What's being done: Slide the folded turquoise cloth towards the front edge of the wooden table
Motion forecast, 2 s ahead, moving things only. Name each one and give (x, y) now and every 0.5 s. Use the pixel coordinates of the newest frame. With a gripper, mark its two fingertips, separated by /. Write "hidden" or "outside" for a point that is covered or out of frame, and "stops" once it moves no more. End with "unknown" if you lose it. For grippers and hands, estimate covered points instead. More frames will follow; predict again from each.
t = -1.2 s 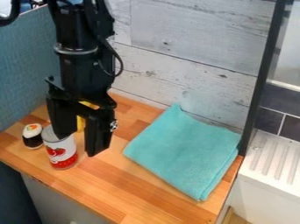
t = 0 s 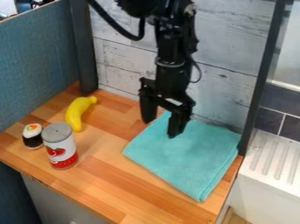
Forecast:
folded turquoise cloth: (184, 152) (184, 152) (183, 152) (167, 177) (153, 197)
black robot gripper: (148, 123)/(172, 137) (160, 134)/(186, 148) (166, 152)/(192, 167) (149, 173)/(176, 191) (127, 191)/(155, 212)

